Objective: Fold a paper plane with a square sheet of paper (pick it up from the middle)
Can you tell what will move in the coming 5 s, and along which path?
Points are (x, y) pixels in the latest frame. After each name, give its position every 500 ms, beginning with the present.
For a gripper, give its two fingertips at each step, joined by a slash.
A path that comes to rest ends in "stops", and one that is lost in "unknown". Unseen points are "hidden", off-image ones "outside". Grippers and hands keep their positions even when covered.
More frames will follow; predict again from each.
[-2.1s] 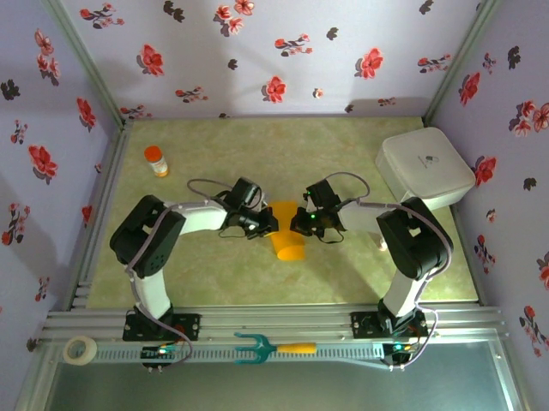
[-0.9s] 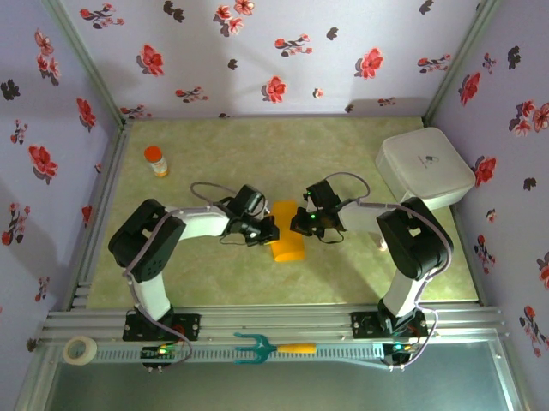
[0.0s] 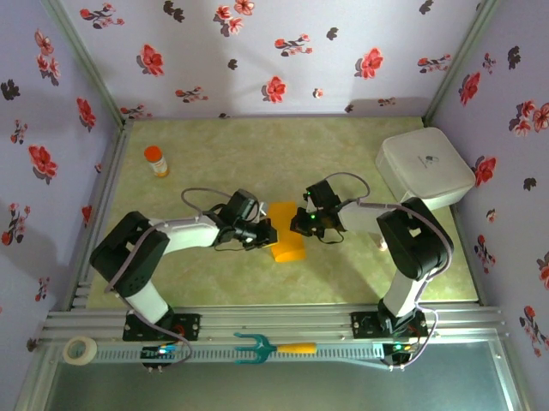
robot's left gripper: (278, 241)/(279, 241) (279, 252)/(280, 252) (279, 257)/(280, 257) (278, 263)/(279, 263) (273, 259)/(273, 259) (274, 208)/(274, 208) (277, 211)/(278, 211) stops
robot's right gripper: (293, 229)/(293, 230) (293, 230)/(294, 230) (293, 230)/(294, 230) (293, 230)/(294, 230) (293, 230)/(293, 230) (303, 225)/(312, 229) (305, 238)/(313, 243) (301, 243)/(310, 248) (292, 239)/(300, 245) (292, 232)/(300, 238) (292, 226)/(297, 230)

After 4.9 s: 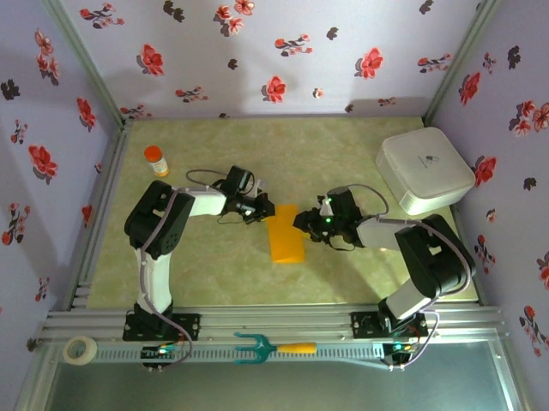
robot's left gripper: (276, 215)/(276, 215) (274, 212)/(279, 210) (264, 200)/(271, 198) (271, 228)/(279, 231) (287, 247)/(297, 262) (286, 242)/(295, 258) (289, 242)/(295, 256) (290, 246)/(293, 251) (290, 242)/(291, 242) (289, 238)/(289, 238) (287, 237)/(287, 238)
robot's right gripper: (293, 225)/(298, 230) (294, 231)/(295, 232) (293, 227)/(295, 229) (291, 224)/(293, 226) (292, 226)/(293, 227) (292, 226)/(293, 227) (292, 226)/(293, 227) (292, 227)/(294, 228) (294, 226)/(298, 230) (303, 223)/(307, 227) (293, 238)/(294, 238)

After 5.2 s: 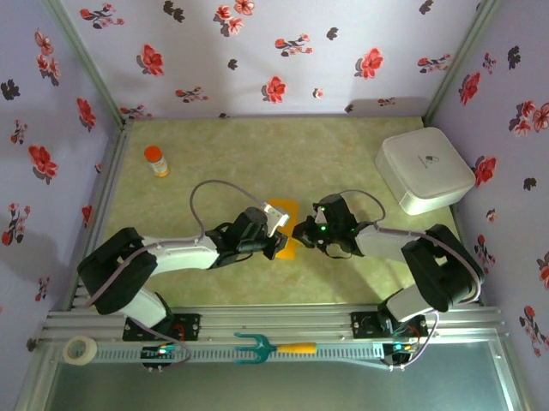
robot's right gripper: (292, 236)/(292, 237) (291, 234)/(292, 235) (291, 234)/(292, 235) (298, 240)/(298, 241) (293, 246)/(293, 247) (300, 247)/(300, 248) (303, 247)/(303, 247) (303, 246)/(304, 246) (298, 245)/(298, 245) (302, 247)/(302, 247) (302, 247)/(302, 247)

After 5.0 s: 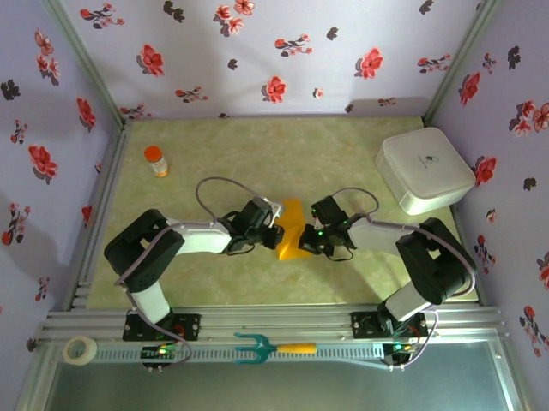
robot's right gripper: (302, 247)/(302, 247) (302, 247)/(302, 247) (302, 247)/(302, 247) (302, 247)/(302, 247) (302, 247)/(302, 247) (304, 241)/(305, 242) (296, 232)/(296, 233) (288, 230)/(288, 230) (292, 236)/(292, 236) (293, 224)/(293, 224) (300, 230)/(300, 230)

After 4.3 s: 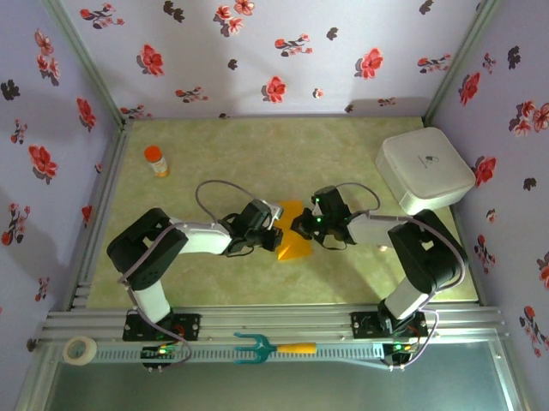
robot's left gripper: (281, 237)/(281, 237) (281, 237)/(281, 237) (281, 237)/(281, 237) (281, 237)/(281, 237) (281, 237)/(281, 237) (275, 231)/(282, 233) (286, 235)/(288, 235) (294, 242)/(295, 242) (294, 246)/(294, 246) (292, 249)/(292, 249) (287, 254)/(287, 254)
robot's right gripper: (292, 229)/(292, 229) (298, 231)/(298, 231) (309, 226)/(309, 226) (293, 224)/(293, 224) (294, 237)/(294, 238) stops

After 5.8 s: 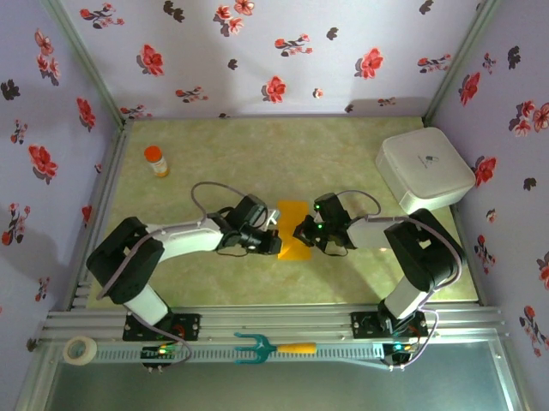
robot's left gripper: (281, 249)/(281, 249) (287, 246)/(287, 246) (286, 248)/(286, 248) (286, 247)/(287, 247) (286, 247)/(287, 247) (286, 247)/(286, 247) (286, 247)/(286, 247) (286, 247)/(286, 247) (288, 241)/(288, 241) (296, 241)/(296, 241) (297, 244)/(297, 244)
robot's right gripper: (295, 236)/(295, 236) (295, 236)/(295, 236) (294, 234)/(294, 234) (298, 234)/(299, 234) (310, 221)/(310, 222) (302, 232)/(303, 233) (313, 224)/(314, 225) (300, 233)/(300, 233) stops

